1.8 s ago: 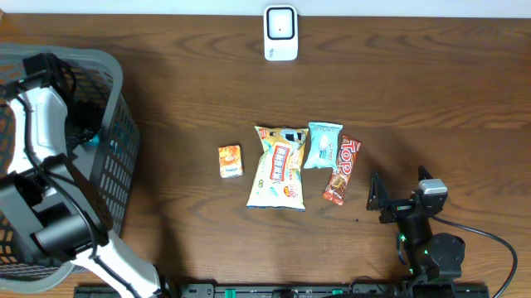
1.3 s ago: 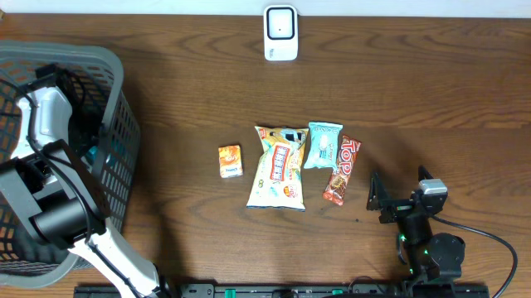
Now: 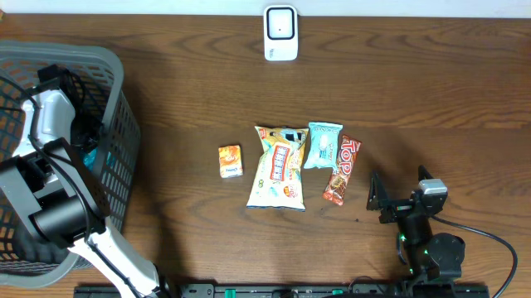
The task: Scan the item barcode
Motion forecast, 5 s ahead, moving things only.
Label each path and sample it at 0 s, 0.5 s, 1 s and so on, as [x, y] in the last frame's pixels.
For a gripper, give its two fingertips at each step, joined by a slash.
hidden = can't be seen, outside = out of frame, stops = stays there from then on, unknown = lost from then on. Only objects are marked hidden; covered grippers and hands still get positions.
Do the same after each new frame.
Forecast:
teal mouthwash bottle: [91, 142] [89, 150] [76, 166] [72, 174] [74, 175] [79, 177] [84, 177] [79, 173] [55, 139] [95, 91] [223, 101]
robot's left gripper: [80, 161]/[100, 146] [63, 148]/[84, 131] [30, 133]/[61, 102] [69, 193]/[96, 163] [56, 208]/[81, 173] [63, 204]/[90, 173] [74, 190]/[91, 169] [74, 191]/[91, 169] [48, 157]/[66, 132] [85, 93]/[105, 79] [251, 110]/[273, 106]

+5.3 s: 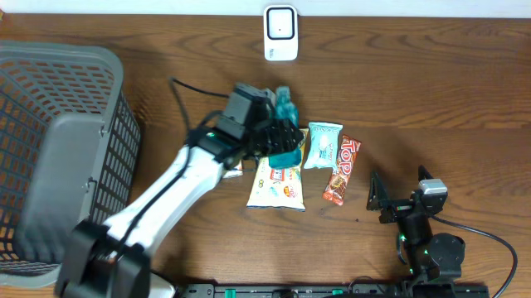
teal mouthwash bottle: [285, 132] [301, 153] [310, 165] stops
robot's left gripper: [278, 142]/[301, 137] [293, 170]/[316, 163] [288, 144]/[326, 137] [234, 91]/[282, 89] [120, 10]/[192, 14] [71, 57]/[154, 63] outside/[50, 156] outside/[2, 237] outside outside outside
robot's right gripper: [374, 171]/[417, 167] [374, 171]/[417, 167] [374, 171]/[417, 167] [374, 171]/[417, 167] [374, 171]/[417, 167] [374, 171]/[417, 167] [374, 171]/[417, 167] [374, 171]/[417, 167] [374, 171]/[417, 167] [364, 174]/[397, 169] [355, 183]/[371, 173]

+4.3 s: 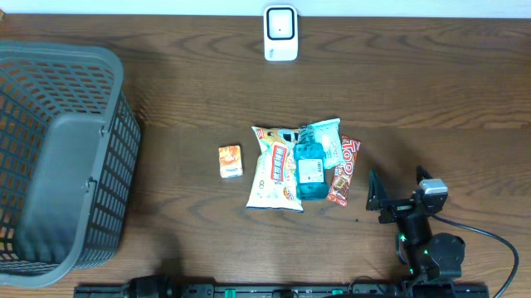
robot's left gripper: outside outside outside/[53, 259] [54, 212]/[131, 221] [78, 200]/[150, 218] [89, 192]/[156, 210] [90, 192]/[157, 210] [101, 191]/[165, 214] [121, 176]/[177, 195] [155, 167]/[199, 180] [164, 169]/[203, 176]
robot's right gripper: [373, 171]/[415, 167] [359, 178]/[376, 173] [354, 187]/[378, 186] [340, 158]/[378, 161] [301, 163]/[341, 160] [294, 168]/[324, 165] [304, 168]/[322, 167] [308, 161]/[318, 160] [303, 165]/[312, 165] [302, 170]/[311, 171] [303, 170]/[311, 171]

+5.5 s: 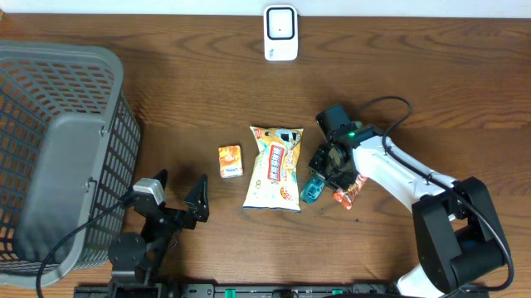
teal mouthwash bottle: [324, 172] [317, 166] [315, 164] [315, 164] [316, 166] [314, 163] [320, 188] [320, 188] [315, 187] [309, 186] [313, 189]
light blue packet: [348, 147] [355, 155] [357, 156] [358, 156] [358, 156] [358, 156] [358, 156] [358, 156] [358, 156] [359, 156] hidden
robot's right gripper: [315, 176]/[323, 181] [310, 143]/[334, 168] [308, 138]/[344, 156] [313, 132]/[345, 150] [315, 145]/[341, 162] [322, 143]/[333, 150] [319, 155]/[340, 162] [311, 155]/[347, 157] [315, 172]/[340, 176] [310, 168]/[320, 171] [308, 168]/[318, 170]

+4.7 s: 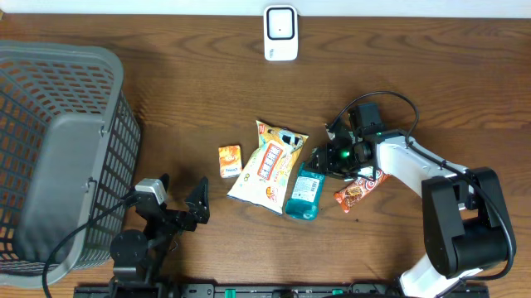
teal mouthwash bottle: [308, 186] [317, 191] [327, 196] [329, 197] [324, 198] [325, 196] [327, 193] [329, 190] [330, 184] [329, 183] [328, 192]
robot's right gripper: [307, 168]/[317, 171] [320, 166]/[331, 168] [328, 168]/[345, 168] [313, 184]/[337, 176] [312, 185]/[323, 180] [318, 177]/[323, 175] [313, 173]/[320, 169] [316, 177]/[329, 172] [323, 168]/[331, 167] [309, 158]/[318, 156] [311, 181]/[320, 175]

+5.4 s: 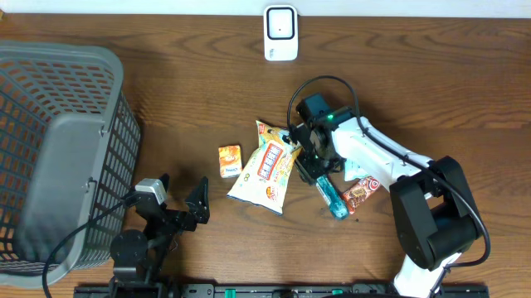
teal mouthwash bottle: [326, 190] [324, 190] [311, 195] [312, 195] [315, 197] [313, 190] [306, 186] stops
robot's right gripper: [304, 177]/[322, 166] [302, 176]/[320, 163] [301, 170]/[320, 160] [288, 172]/[329, 170] [302, 189]/[333, 189] [311, 184]/[323, 182] [288, 183]/[300, 174] [292, 182]/[300, 175] [283, 180]/[303, 162] [277, 173]/[310, 158] [289, 179]/[312, 169]

